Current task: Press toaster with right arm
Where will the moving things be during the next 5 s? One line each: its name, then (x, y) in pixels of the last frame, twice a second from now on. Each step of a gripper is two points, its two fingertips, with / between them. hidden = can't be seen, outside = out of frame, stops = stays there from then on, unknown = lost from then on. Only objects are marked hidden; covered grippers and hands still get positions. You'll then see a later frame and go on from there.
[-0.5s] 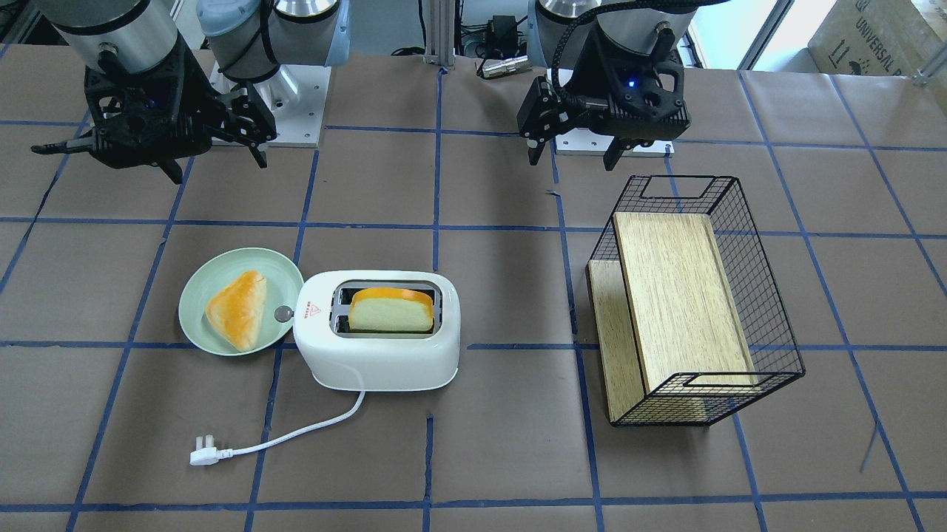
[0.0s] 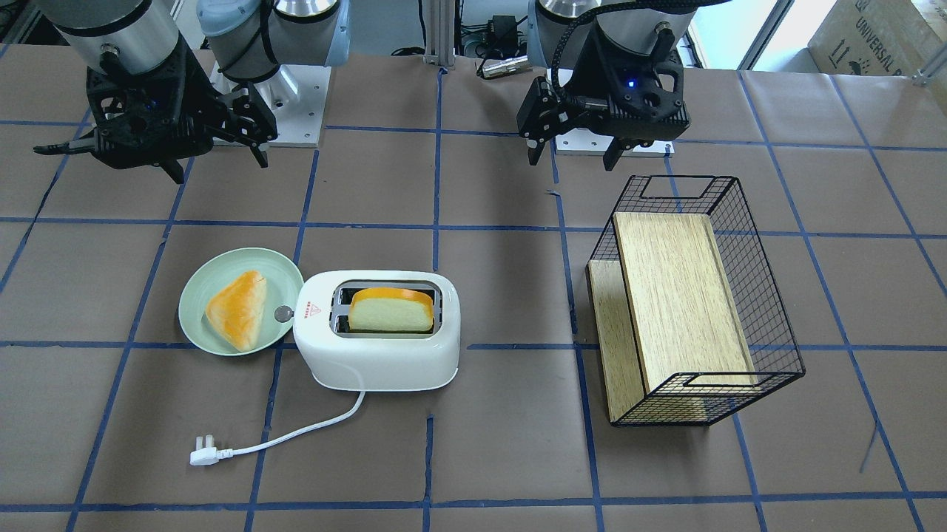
robot's right gripper: (272, 157)/(198, 170) (286, 178)/(226, 212) (287, 222)/(254, 263) (269, 265)/(268, 267) (270, 290)/(270, 290) (277, 298)/(277, 298) (284, 305)/(284, 305) (287, 309)/(287, 309) (288, 309)/(287, 309) (287, 313)/(287, 313) (265, 282)/(264, 284)

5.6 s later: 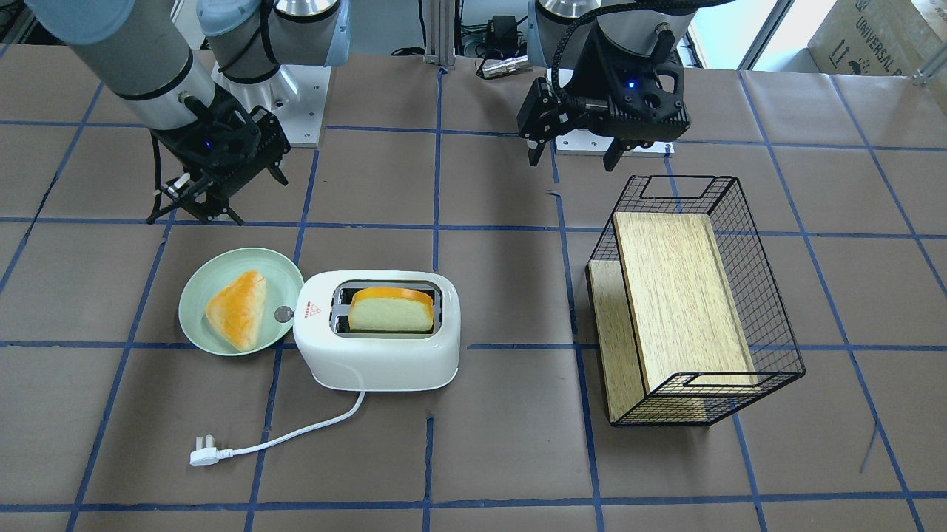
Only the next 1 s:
robot's right gripper: (289, 180)/(252, 213) (292, 157)/(231, 182) (273, 162)/(202, 179)

